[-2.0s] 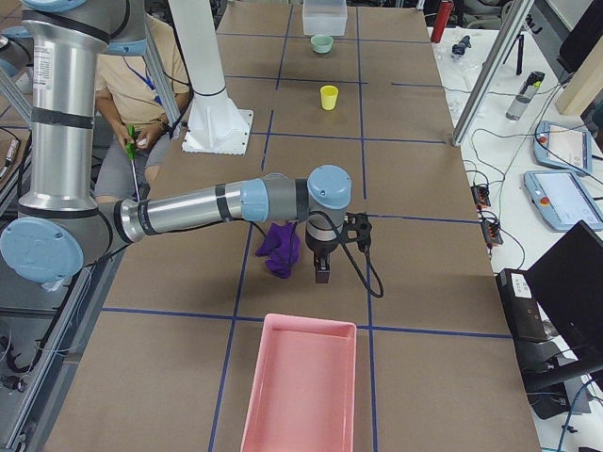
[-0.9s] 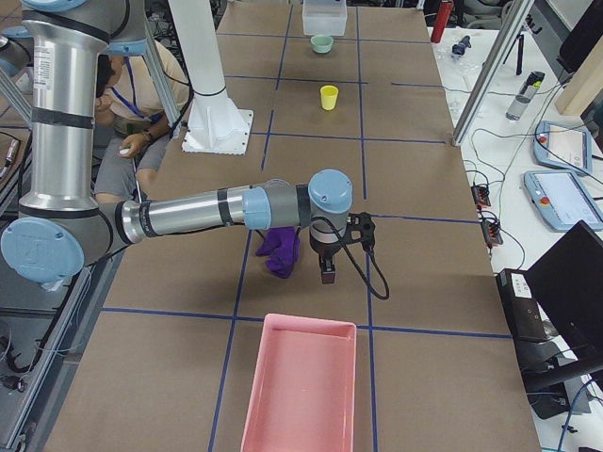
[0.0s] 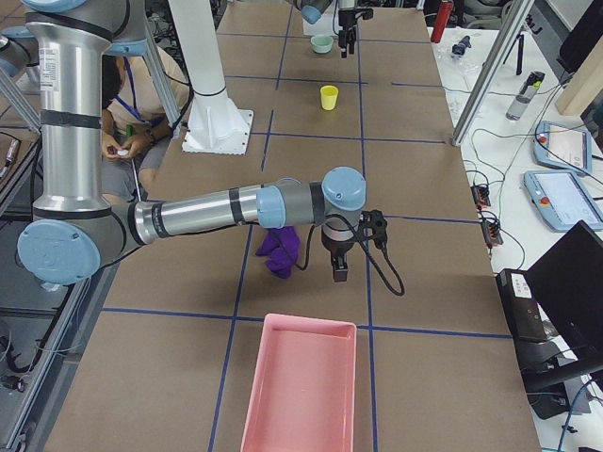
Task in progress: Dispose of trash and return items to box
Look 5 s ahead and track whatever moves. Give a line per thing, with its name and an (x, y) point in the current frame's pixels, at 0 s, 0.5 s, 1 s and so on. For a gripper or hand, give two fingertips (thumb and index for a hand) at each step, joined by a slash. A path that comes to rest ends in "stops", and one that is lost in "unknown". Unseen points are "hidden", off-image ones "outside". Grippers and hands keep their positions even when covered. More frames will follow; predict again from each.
yellow cup: (329, 97) (329, 97) (329, 97) (329, 97) (329, 97) (329, 97) (332, 86) (337, 63) (341, 34) (346, 6) (338, 1)
robot's left gripper: (349, 58)/(342, 62) (333, 83)/(327, 87) (329, 88)/(323, 92) (332, 89)/(324, 93) (336, 92)/(328, 97) (333, 95)/(329, 98) (332, 90)/(332, 90) (348, 59)/(348, 59) (351, 33)/(351, 33) (347, 2)/(347, 3) outside

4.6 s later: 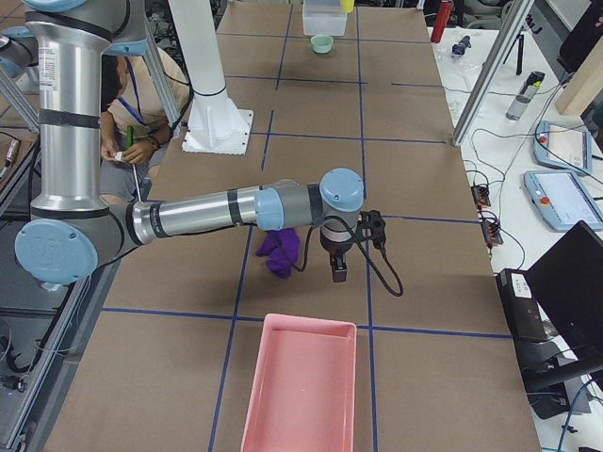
yellow cup: (347, 2) (336, 1) (328, 3) (327, 10) (325, 18) stops
purple cloth: (280, 249) (280, 249) (280, 249) (280, 249) (280, 249) (280, 249) (280, 249) (280, 249) (286, 253) (308, 267) (330, 282)
robot's left gripper: (346, 1)/(346, 1) outside (327, 2)/(327, 2) (325, 13)/(325, 13) (324, 15)/(324, 17) outside/(332, 6) outside outside outside outside (341, 9)/(338, 15)
robot's right gripper: (332, 246)/(337, 277) (332, 246)/(337, 277) (332, 247)/(336, 278) (329, 243)/(334, 274) (330, 232)/(337, 262) (325, 212)/(328, 241) (306, 210)/(304, 235) (289, 226)/(287, 249) (289, 237)/(288, 246) (305, 239)/(305, 240) (337, 251)/(336, 252)

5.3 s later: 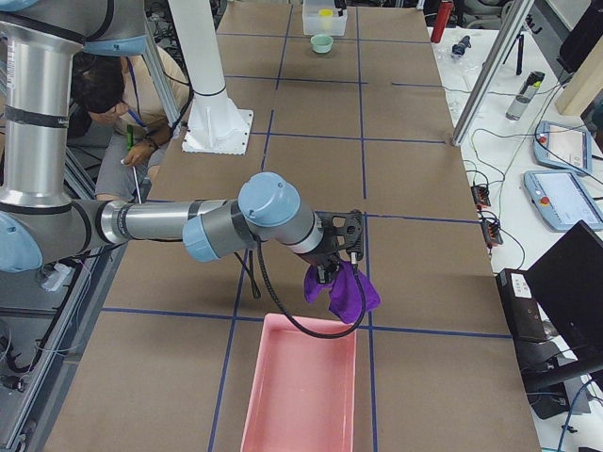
purple cloth: (342, 290) (330, 325) (318, 361) (308, 391) stops
hand (as seen in image) on the left: (122, 107)/(115, 114) (121, 120)/(116, 128) (121, 133)/(117, 142) (121, 144)/(118, 153) (123, 143)/(120, 152) (123, 145)/(120, 154) (122, 149)/(119, 157) (121, 153)/(119, 160) outside outside outside
robot's left gripper: (342, 14)/(339, 20) (338, 15)/(334, 22) (331, 23)/(328, 30) (326, 36)/(324, 44) (321, 46)/(319, 54) (320, 50)/(319, 55) (320, 53)/(320, 53) (323, 49)/(323, 49) (337, 23)/(337, 23) outside outside
robot's right gripper: (340, 267)/(340, 268) (318, 335)/(318, 337) (309, 357)/(310, 376) (314, 331)/(317, 370) (318, 316)/(321, 354) (335, 243)/(337, 277) (341, 198)/(340, 228) (340, 192)/(339, 220) stops

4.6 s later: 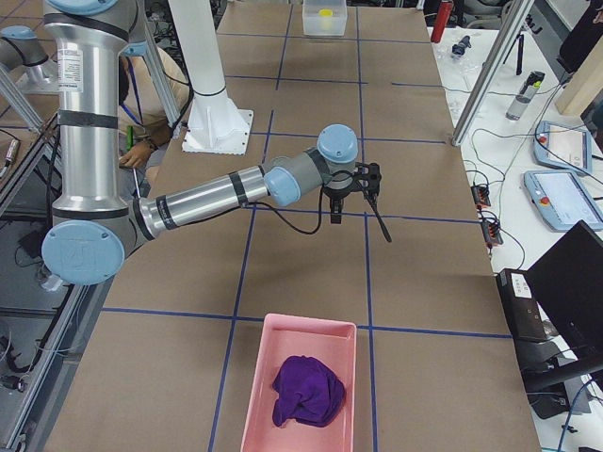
green-handled reacher stick: (134, 169) (134, 169) (134, 169) (136, 169) (138, 169) (139, 169) (139, 169) (128, 179) (113, 191) (113, 199) (112, 205)
hand (as seen in image) on the left: outside outside outside outside outside (122, 154)/(120, 164) (128, 143)/(126, 157) (123, 144)/(119, 159) (112, 151)/(107, 166) (114, 162)/(108, 174) (115, 170)/(109, 180)
robot's left gripper: outside outside (331, 1)/(330, 1) (331, 0)/(328, 5) outside/(331, 5) outside/(341, 1) outside (345, 1)/(342, 9) (349, 7)/(346, 14) (341, 6)/(338, 14) (337, 8)/(333, 15)
robot's right gripper: (337, 191)/(336, 219) (336, 192)/(335, 220) (335, 193)/(334, 221) (335, 192)/(334, 220) (335, 191)/(334, 219) (337, 200)/(336, 229) (335, 229)/(339, 258) (332, 245)/(337, 275) (326, 252)/(332, 282) (323, 255)/(328, 286) (317, 251)/(322, 280)

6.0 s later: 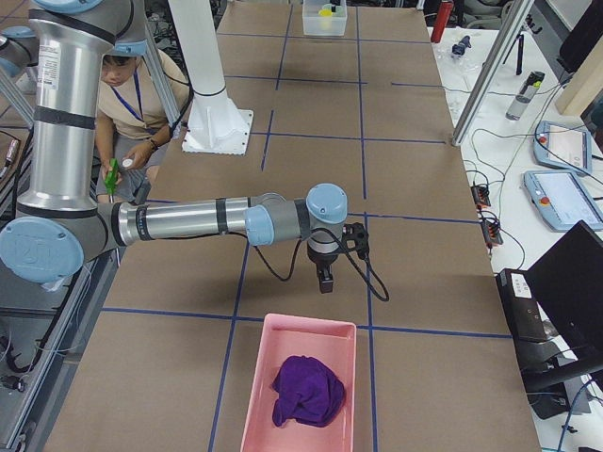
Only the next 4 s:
green-handled reacher stick: (112, 205) (109, 206) (107, 208) (104, 211) (101, 215) (99, 218) (99, 220) (95, 234) (88, 254)
hand (as seen in image) on the left: (115, 170)/(109, 181) (114, 172)/(107, 182) (111, 172)/(103, 182) (106, 170)/(99, 181) (100, 169)/(96, 180) (97, 169)/(93, 180) (98, 172)/(93, 182) stops
robot's left gripper: (335, 10)/(331, 16) (335, 6)/(332, 12) outside stops

